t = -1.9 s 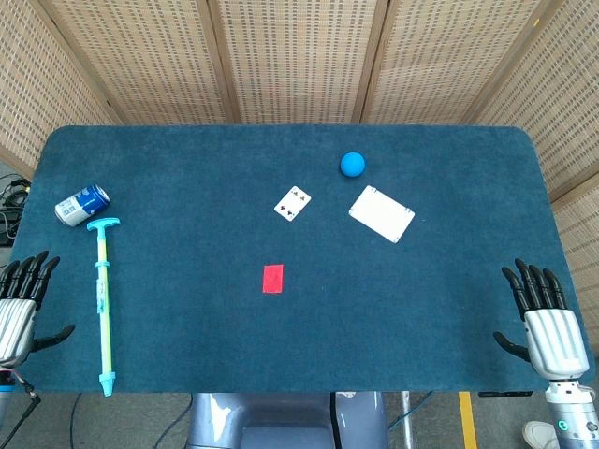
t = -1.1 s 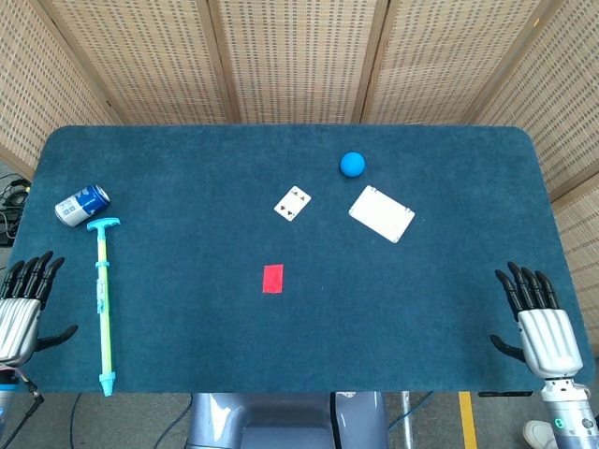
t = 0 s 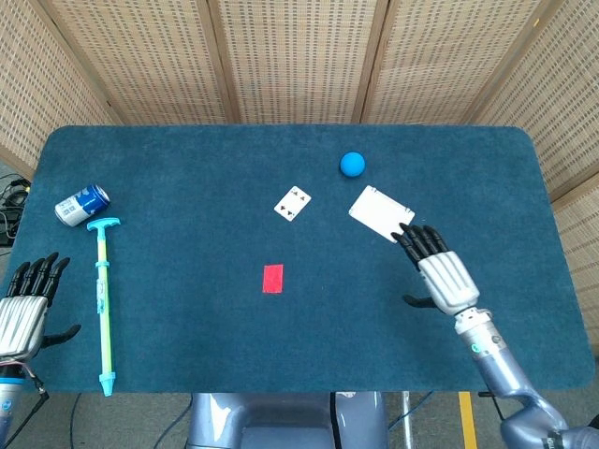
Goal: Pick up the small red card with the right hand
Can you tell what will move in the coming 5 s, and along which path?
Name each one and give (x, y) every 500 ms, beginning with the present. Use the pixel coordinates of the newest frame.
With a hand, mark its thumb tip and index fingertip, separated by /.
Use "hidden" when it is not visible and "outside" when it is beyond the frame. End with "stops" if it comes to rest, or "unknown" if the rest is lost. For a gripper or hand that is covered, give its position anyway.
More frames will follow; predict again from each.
right robot hand: (403, 297)/(392, 234) (340, 304)/(327, 240) (298, 309)/(286, 247) (287, 303)/(275, 244) (281, 300)/(269, 242) (278, 298)/(267, 242) (273, 296)/(265, 239) (275, 278)/(265, 232) (281, 279)/(270, 236) (281, 291)/(270, 248) (278, 295)/(269, 253)

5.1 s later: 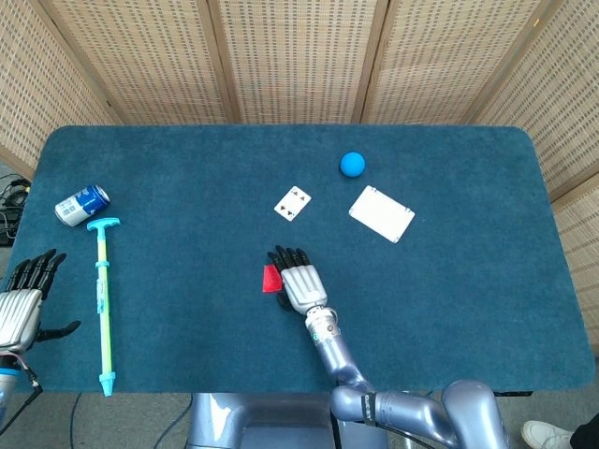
small red card: (272, 279) (272, 279) (272, 279) (272, 278) (272, 277) (273, 275) (273, 276) (273, 274) (273, 275) (273, 272) (276, 260)
right robot hand: (278, 295)/(269, 254) (274, 291)/(263, 248) (273, 289)/(269, 270) (275, 288)/(274, 277) (275, 287)/(275, 280) (277, 285)/(275, 280) (278, 288)/(277, 283) (277, 285)/(277, 280) (278, 284)/(277, 279) (278, 277)/(278, 272) (283, 262)/(283, 257)

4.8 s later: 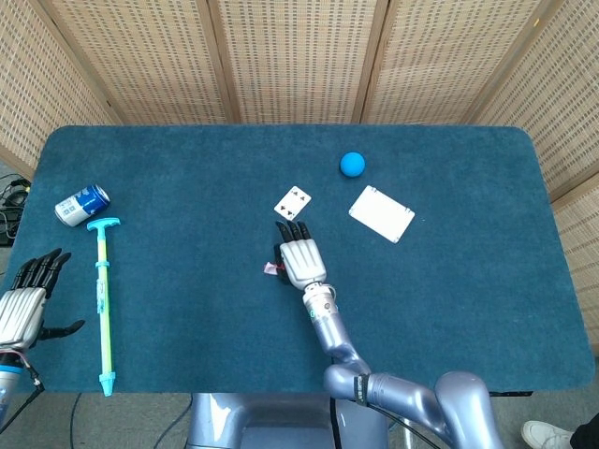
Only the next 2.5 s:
small red card: (273, 268) (283, 242) (305, 229) (350, 249) (360, 281) (397, 305)
left robot hand: (83, 321)/(70, 254) (83, 321)/(69, 253) (86, 321)/(72, 254) (92, 326)/(81, 256) stops
right robot hand: (279, 270)/(279, 266) (291, 244)/(291, 239) (314, 233)/(314, 228) (362, 253)/(364, 247) (374, 283)/(376, 279) (412, 309)/(415, 304)

